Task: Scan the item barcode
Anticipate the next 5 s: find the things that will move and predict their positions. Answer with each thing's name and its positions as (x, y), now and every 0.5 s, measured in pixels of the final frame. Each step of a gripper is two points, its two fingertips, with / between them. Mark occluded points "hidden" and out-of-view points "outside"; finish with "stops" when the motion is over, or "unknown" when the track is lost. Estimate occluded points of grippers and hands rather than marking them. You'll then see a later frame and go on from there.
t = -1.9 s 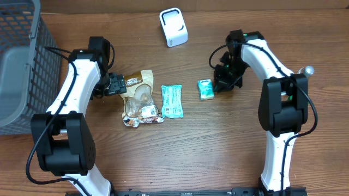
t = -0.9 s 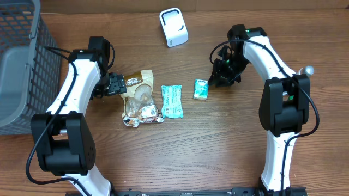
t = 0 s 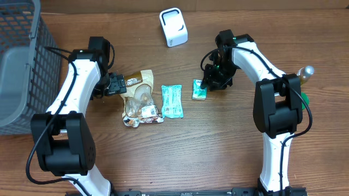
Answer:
small teal tissue pack: (200, 90) (200, 90) (200, 90) (200, 90) (200, 90) (200, 90) (200, 90) (200, 90) (199, 90) (198, 90) (198, 81)
robot's right gripper: (203, 88)/(210, 90) (195, 86)/(216, 92) (211, 82)/(220, 88) (201, 88)/(211, 91) (203, 88)/(211, 90) (200, 90)/(208, 92) (200, 91)/(209, 93) (202, 90)/(210, 92) (203, 90)/(209, 91) (202, 90)/(206, 91) (202, 86)/(202, 86)

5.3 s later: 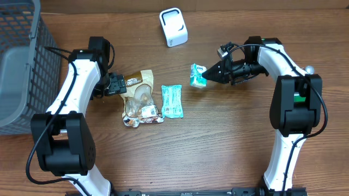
small teal tissue pack: (198, 76) (195, 59) hidden hidden hidden hidden hidden hidden (230, 80) (237, 82) (237, 79)
robot's right gripper: (203, 76)/(203, 76) (200, 68)/(200, 68) (189, 15)/(189, 15) (179, 7)/(179, 7) (178, 18)/(178, 18) (179, 21)/(179, 21) (181, 22)/(181, 22) (210, 51)/(210, 51) (240, 83)/(240, 83) (241, 76)/(247, 77) (230, 66)/(236, 67)

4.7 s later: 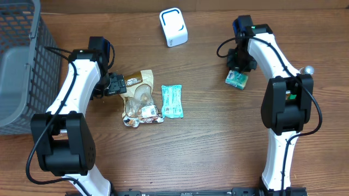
small teal tissue pack: (237, 79) (237, 79) (238, 82) (237, 86) (236, 90) (234, 95) (235, 95) (235, 96) (248, 95) (260, 96) (265, 97)
robot's right gripper: (234, 70)/(241, 70) (229, 66)/(237, 67) (232, 83)/(243, 84) (230, 72)/(238, 73) (241, 60)/(241, 60) (247, 96)/(247, 96) (234, 77)/(234, 77) (216, 95)/(216, 95) (239, 95)/(240, 95) (253, 97)/(254, 97) (253, 100)/(254, 100)

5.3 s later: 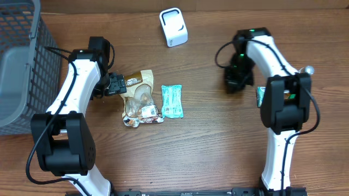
flat teal wipes packet: (172, 101) (172, 101) (172, 101) (172, 101) (172, 101) (172, 101) (182, 104) (190, 107) stops
robot's left gripper: (94, 98)/(119, 92) (94, 98)/(119, 92) (98, 92)/(123, 86) (144, 86)/(151, 84) (158, 89)/(165, 88) (156, 89)/(164, 88) (179, 94)/(185, 93) (186, 89)/(187, 89) (178, 103)/(178, 103) stops
robot's right gripper: (228, 93)/(230, 94) (186, 94)/(198, 94) (177, 94)/(196, 94) (181, 92)/(196, 92) (199, 88)/(213, 90) (208, 83)/(222, 86) (207, 83)/(221, 86) (210, 83)/(222, 88) (204, 89)/(209, 91) (206, 98)/(207, 98) (198, 108)/(199, 108)

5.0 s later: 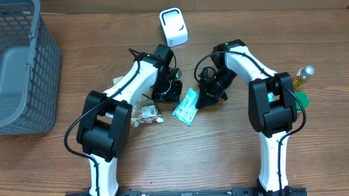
flat teal wipes packet: (188, 107) (188, 107) (189, 107) (186, 106) (177, 105) (182, 102) (191, 101) stops
robot's left gripper: (179, 103)/(179, 103) (181, 109)/(181, 109) (186, 108)/(187, 108) (177, 111)/(177, 111) (169, 104)/(169, 104) (182, 100)/(182, 100) (186, 91)/(186, 91) (181, 95)/(181, 95) (177, 99)/(178, 99) (176, 99)/(177, 99) (169, 100)/(169, 100)
robot's right gripper: (198, 108)/(199, 108) (198, 106)/(198, 106) (198, 106)/(199, 106) (197, 106)/(199, 107) (197, 106)/(199, 106) (193, 99)/(194, 99) (193, 99)/(195, 100) (194, 100)/(195, 100) (197, 101)/(197, 101) (199, 102)/(199, 102) (197, 91)/(198, 91)

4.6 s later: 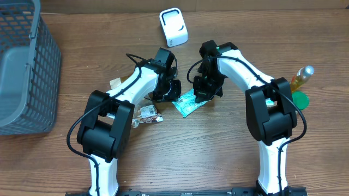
robot's left gripper: (176, 100)/(177, 100) (167, 96)/(167, 96) (177, 98)/(182, 98) (176, 102)/(182, 102) (176, 100)/(181, 101) (177, 102)/(183, 103) (174, 101)/(181, 102) (174, 102)/(180, 103) (175, 103)/(181, 104) stops
robot's right gripper: (198, 102)/(199, 102) (198, 86)/(199, 86) (203, 86)/(217, 87) (206, 84)/(221, 84) (208, 85)/(222, 85) (202, 94)/(215, 95) (197, 95)/(207, 96) (194, 94)/(203, 96) (192, 89)/(199, 93) (187, 93)/(191, 96) (188, 96)/(192, 99)

